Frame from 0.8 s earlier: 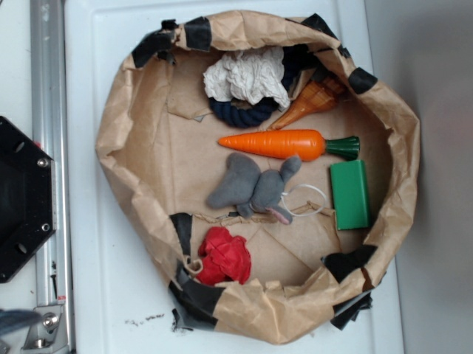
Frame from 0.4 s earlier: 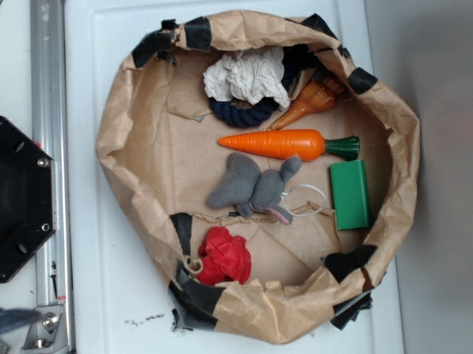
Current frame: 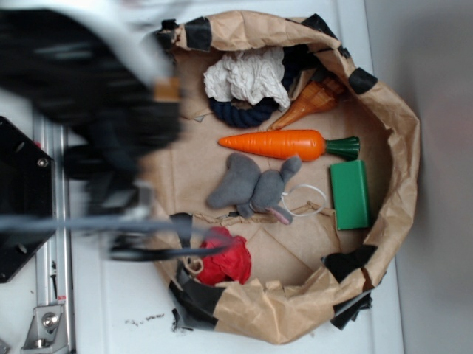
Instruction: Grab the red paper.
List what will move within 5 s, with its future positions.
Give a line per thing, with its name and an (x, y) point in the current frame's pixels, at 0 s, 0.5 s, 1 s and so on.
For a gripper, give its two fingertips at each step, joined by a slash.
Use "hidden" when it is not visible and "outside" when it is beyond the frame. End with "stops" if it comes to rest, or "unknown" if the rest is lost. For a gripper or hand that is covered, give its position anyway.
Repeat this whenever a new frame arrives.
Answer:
crumpled red paper: (224, 257) (224, 257) (224, 257) (224, 257) (213, 259) (209, 260) stops
robot's right gripper: (148, 116)/(138, 205) (164, 178)/(205, 252) (166, 208)/(237, 251) (210, 197)/(278, 232) (176, 236)/(233, 276) (170, 254)/(205, 290) (193, 239)/(214, 263) (294, 133)/(311, 152) (272, 143)/(295, 167) (171, 212)/(223, 253) (171, 252)/(225, 292)

